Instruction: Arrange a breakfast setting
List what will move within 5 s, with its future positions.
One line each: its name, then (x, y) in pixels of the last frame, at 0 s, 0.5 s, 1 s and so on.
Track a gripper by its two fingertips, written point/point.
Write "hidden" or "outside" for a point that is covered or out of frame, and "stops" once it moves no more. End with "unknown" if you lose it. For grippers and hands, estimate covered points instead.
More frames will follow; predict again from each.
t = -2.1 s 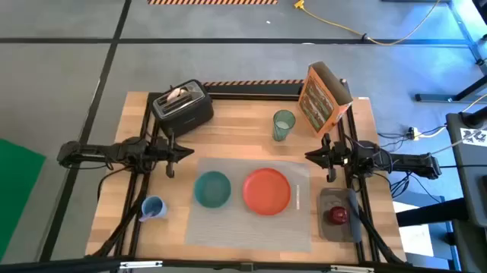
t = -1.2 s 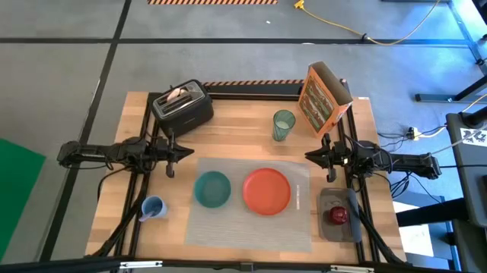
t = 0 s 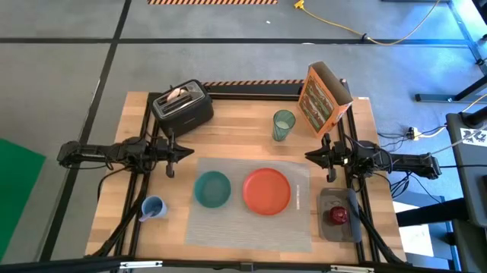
robot's left gripper: (194, 152)/(194, 152) (194, 152)/(194, 152) (194, 151)/(194, 151) (185, 141)/(185, 141) (203, 122)/(203, 122) (228, 102)/(228, 102) (242, 103)/(244, 105) (240, 99)/(244, 104) (238, 97)/(241, 103) stops
robot's right gripper: (305, 158)/(305, 156) (307, 142)/(307, 141) (308, 141)/(308, 141) (314, 122)/(314, 121) (322, 101)/(323, 99) (323, 105)/(333, 97) (323, 108)/(332, 101) (322, 89)/(334, 84) (326, 81)/(338, 78) (332, 83)/(343, 81) (332, 86)/(335, 85)

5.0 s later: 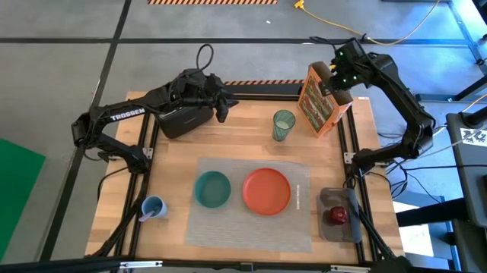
orange cereal box: (324, 99) (333, 88) (325, 82) (317, 76) (291, 84) (266, 93) (254, 99) (252, 104) (233, 111) (211, 119) (189, 127)
robot's left gripper: (235, 97)/(238, 103) (235, 96)/(238, 102) (238, 97)/(241, 103) (240, 94)/(243, 103) (220, 90)/(224, 104) (220, 97)/(222, 120) (232, 108)/(233, 123) (228, 111)/(229, 120) (180, 123)/(179, 132) (157, 123)/(154, 132) (161, 117)/(158, 125)
robot's right gripper: (332, 86)/(335, 85) (345, 67)/(345, 67) (348, 47)/(348, 47) (341, 44)/(341, 44) (288, 64)/(288, 64) (269, 71)/(269, 71) (266, 70)/(266, 70) (265, 67)/(265, 66) (298, 41)/(300, 38) (309, 63)/(311, 61) (315, 94)/(317, 92)

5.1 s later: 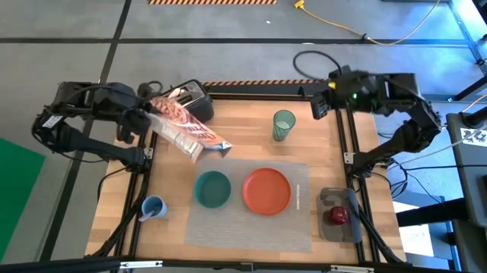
orange cereal box: (185, 129) (184, 140) (184, 150) (186, 153) (188, 155) (188, 155) (188, 155) (189, 156) stops
robot's left gripper: (163, 114)/(159, 121) (173, 126)/(168, 131) (178, 131)/(172, 135) (181, 133)/(175, 136) (183, 136)/(176, 138) (183, 137)/(177, 139) (183, 137)/(177, 139) (183, 138)/(177, 141) (183, 139)/(177, 143) (181, 140)/(176, 144) (180, 141)/(174, 147)
robot's right gripper: (313, 97)/(316, 95) (305, 117)/(308, 116) (303, 118)/(306, 117) (303, 119)/(306, 118) (304, 119)/(306, 118) (304, 119)/(306, 118) (304, 119)/(306, 118) (304, 119)/(307, 118) (307, 117)/(310, 116) stops

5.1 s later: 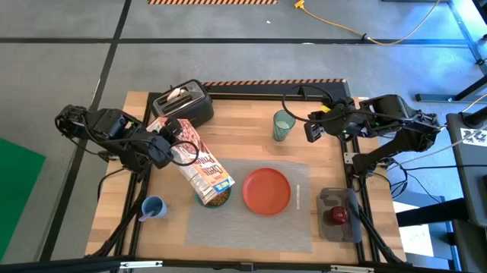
orange cereal box: (190, 159) (192, 159) (194, 159) (204, 154) (226, 140) (248, 127) (256, 100) (255, 74) (263, 83) (267, 78) (276, 77)
robot's left gripper: (180, 141)/(174, 147) (179, 144)/(174, 150) (178, 144)/(174, 150) (182, 146)/(178, 154) (192, 144)/(189, 152) (214, 128)/(213, 137) (237, 102)/(239, 111) (240, 91)/(240, 100) (248, 102)/(247, 110) (248, 95)/(248, 103) (246, 93)/(248, 100)
robot's right gripper: (309, 116)/(311, 114) (308, 116)/(311, 115) (308, 116)/(311, 114) (308, 115)/(311, 114) (307, 116)/(309, 114) (319, 101)/(322, 98) (325, 108)/(332, 93) (293, 98)/(297, 78) (277, 99)/(277, 82) (277, 83)/(277, 82) (294, 77)/(294, 77)

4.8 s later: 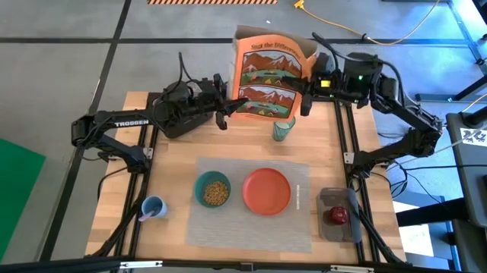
orange cereal box: (272, 74) (283, 80) (303, 72) (323, 81) (322, 97) (324, 101) (326, 106) (330, 115) stops
robot's left gripper: (246, 89)/(247, 96) (250, 96)/(251, 103) (237, 74)/(241, 88) (236, 74)/(240, 89) (236, 75)/(241, 90) (239, 81)/(243, 96) (241, 85)/(244, 101) (241, 84)/(244, 101) (241, 84)/(244, 101) (241, 84)/(244, 101) (222, 80)/(228, 96)
robot's right gripper: (288, 73)/(288, 73) (294, 85)/(294, 85) (318, 77)/(318, 77) (328, 88)/(328, 88) (324, 110)/(324, 110) (325, 109)/(327, 108) (325, 101)/(335, 98) (337, 92)/(348, 88) (334, 95)/(346, 90) (338, 85)/(349, 81) (336, 67)/(347, 57)

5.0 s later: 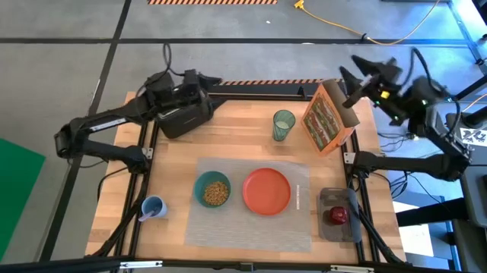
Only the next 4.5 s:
bagel half: (176, 96) (176, 96) (176, 96) (176, 96) (176, 96) (179, 92) (186, 86) (233, 127) (260, 171) (260, 182)
robot's left gripper: (222, 80)/(228, 96) (176, 84)/(189, 92) (170, 87)/(181, 95) (170, 89)/(176, 94) (174, 92)/(178, 96) (174, 93)/(176, 94) (179, 81)/(181, 83) (228, 121)/(228, 123) (258, 163)/(258, 166) (259, 175)/(259, 178)
robot's right gripper: (336, 67)/(347, 57) (292, 73)/(299, 62) (294, 75)/(301, 64) (301, 77)/(308, 67) (304, 78)/(310, 68) (304, 78)/(311, 68) (304, 77)/(311, 68) (304, 79)/(311, 70) (309, 83)/(316, 74) (312, 84)/(320, 75)

